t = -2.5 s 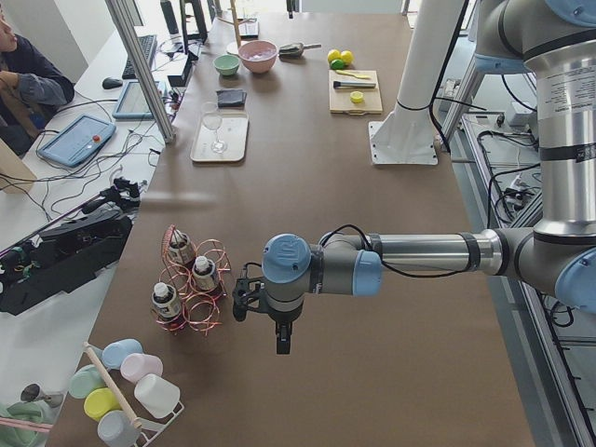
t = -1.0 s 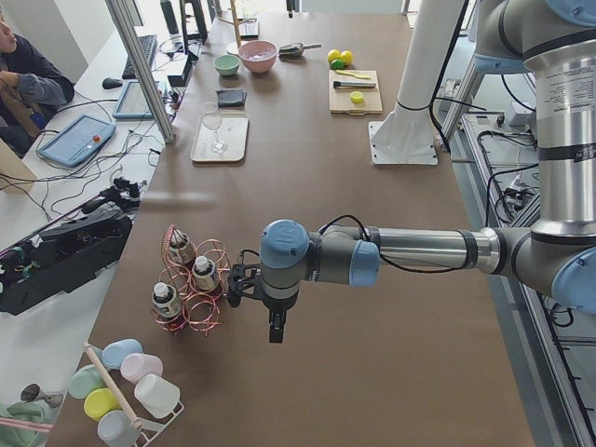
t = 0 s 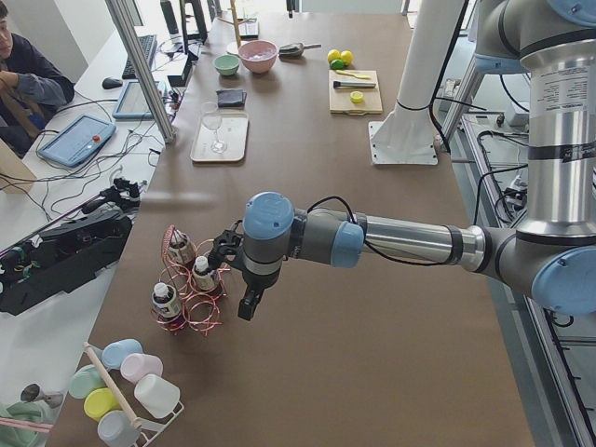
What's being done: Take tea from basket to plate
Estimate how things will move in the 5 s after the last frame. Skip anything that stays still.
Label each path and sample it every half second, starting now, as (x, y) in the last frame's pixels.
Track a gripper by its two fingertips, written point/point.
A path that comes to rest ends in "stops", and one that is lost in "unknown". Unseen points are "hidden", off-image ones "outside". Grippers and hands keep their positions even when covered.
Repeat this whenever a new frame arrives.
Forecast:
copper wire basket: (193, 283) (193, 283) (193, 283) (193, 283) (193, 283) (193, 283) (193, 283) (194, 282) (198, 280) (201, 262) (221, 229)
tea bottle: (182, 251) (182, 251) (182, 251) (182, 251) (182, 251) (182, 251) (182, 251) (184, 250) (187, 246) (192, 232) (213, 200)
tea bottle: (207, 277) (207, 277) (207, 277) (207, 277) (207, 277) (207, 277) (207, 277) (209, 276) (213, 272) (219, 255) (238, 226)
tea bottle: (168, 305) (168, 305) (168, 305) (168, 305) (168, 305) (168, 305) (168, 305) (170, 304) (175, 301) (179, 284) (197, 250)
robot's left gripper: (249, 315)/(265, 284) (209, 297)/(239, 275) (188, 274)/(221, 257) (154, 249)/(193, 241) (139, 235)/(177, 232) (149, 240)/(185, 239) (154, 245)/(187, 244) (167, 247)/(176, 246) (167, 241)/(176, 241) (180, 217)/(190, 216) (198, 180)/(207, 181)
robot's right gripper: (292, 16)/(294, 8) (292, 16)/(294, 8) (292, 16)/(294, 8) (292, 16)/(294, 9) (292, 16)/(294, 8) (292, 16)/(294, 9) (292, 18)/(294, 10) (290, 18)/(291, 10) (280, 18)/(279, 11) (280, 25)/(275, 19) (284, 32)/(275, 27)

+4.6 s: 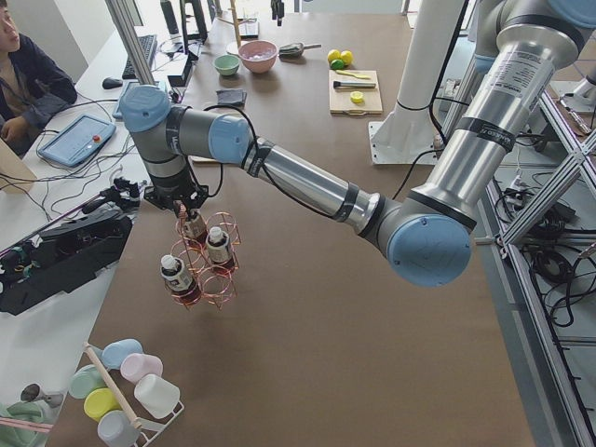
copper wire basket: (202, 257) (227, 219) (248, 191) (269, 164) (283, 148) (294, 137) (305, 126) (303, 124) (296, 125) stops
tea bottle: (194, 227) (220, 191) (239, 166) (258, 142) (270, 129) (280, 120) (290, 112) (289, 109) stops
tea bottle: (221, 250) (244, 217) (263, 190) (281, 163) (293, 147) (303, 136) (313, 125) (312, 123) (306, 125) stops
tea bottle: (180, 279) (203, 240) (227, 210) (251, 180) (267, 164) (280, 153) (293, 143) (291, 139) (284, 139) stops
robot's left gripper: (186, 207)/(195, 207) (204, 172)/(213, 173) (235, 142)/(243, 143) (262, 117)/(269, 117) (286, 98)/(293, 98) (298, 90)/(304, 89) (295, 84)/(301, 84) stops
robot's right gripper: (281, 28)/(275, 22) (284, 32)/(274, 27) (285, 32)/(273, 28) (290, 39)/(277, 37) (291, 42)/(275, 38) (291, 56)/(274, 51) (290, 71)/(273, 64) (295, 79)/(277, 72) (299, 84)/(282, 77) (294, 83)/(277, 75) (286, 91)/(270, 83)

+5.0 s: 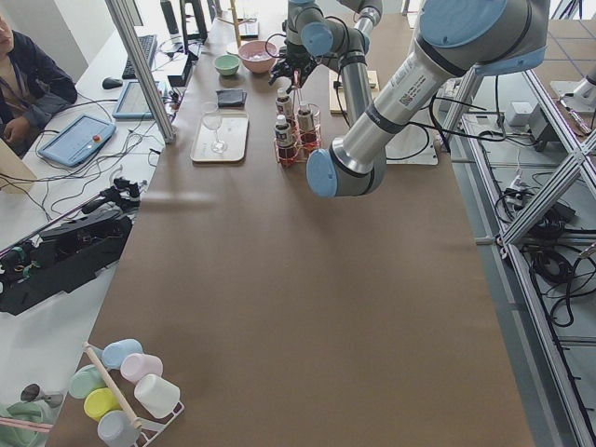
copper wire basket: (297, 125) (298, 125) (299, 125) (300, 124) (298, 122) (295, 120) (292, 117) (278, 126) (259, 140) (240, 153) (215, 194)
tea bottle: (285, 109) (285, 109) (284, 108) (285, 100) (276, 90) (263, 78) (250, 67) (240, 74) (232, 87) (223, 101) (222, 104)
tea bottle: (306, 125) (307, 125) (308, 125) (309, 124) (307, 122) (304, 120) (302, 118) (287, 127) (268, 139) (249, 152) (226, 192)
tea bottle: (285, 140) (286, 140) (288, 141) (288, 141) (286, 139) (283, 137) (280, 135) (265, 145) (245, 159) (225, 174) (196, 215)
robot's left gripper: (292, 85)/(298, 85) (292, 85)/(298, 85) (293, 85)/(299, 85) (293, 85)/(299, 84) (293, 84)/(299, 84) (293, 83)/(299, 83) (287, 81)/(293, 81) (278, 78)/(284, 78) (254, 83)/(261, 83) (224, 108)/(231, 107) (188, 144)/(197, 144)
robot's right gripper: (286, 92)/(270, 83) (284, 96)/(269, 88) (279, 98)/(273, 95) (280, 92)/(274, 89) (278, 77)/(272, 74) (262, 57)/(256, 54) (243, 44)/(238, 41) (216, 53)/(212, 50) (204, 75)/(201, 71) (208, 85)/(205, 81) (210, 88)/(206, 81)

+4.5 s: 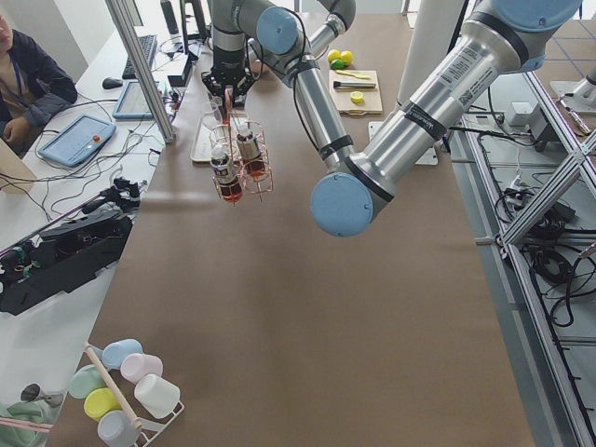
copper wire basket: (240, 153) (215, 193) (193, 233) (193, 259) (194, 286) stops
tea bottle: (250, 152) (227, 191) (206, 229) (205, 254) (204, 279) stops
tea bottle: (225, 173) (196, 215) (169, 255) (168, 281) (167, 307) (170, 307) stops
robot's left gripper: (224, 107)/(232, 107) (189, 144)/(198, 144) (162, 195)/(172, 195) (156, 237)/(166, 237) (156, 254)/(165, 254) (155, 254)/(166, 255) (142, 250)/(177, 251) (149, 245)/(187, 242) (180, 275)/(213, 252) (222, 302)/(232, 265) (243, 318)/(246, 281)
robot's right gripper: (208, 85)/(205, 81) (210, 88)/(206, 81) (213, 87)/(206, 76) (208, 63)/(200, 54) (214, 35)/(214, 26) (244, 28)/(249, 17) (275, 30)/(280, 19) (295, 22)/(298, 14) (299, 13)/(303, 5) (301, 6)/outside (302, 7)/outside

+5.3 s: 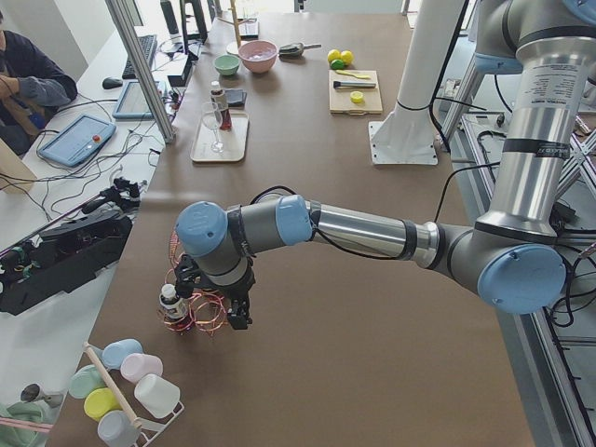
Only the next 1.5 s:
robot's left gripper: (251, 324)/(255, 287) (270, 346)/(275, 309) (278, 343)/(279, 306) (273, 335)/(276, 299)

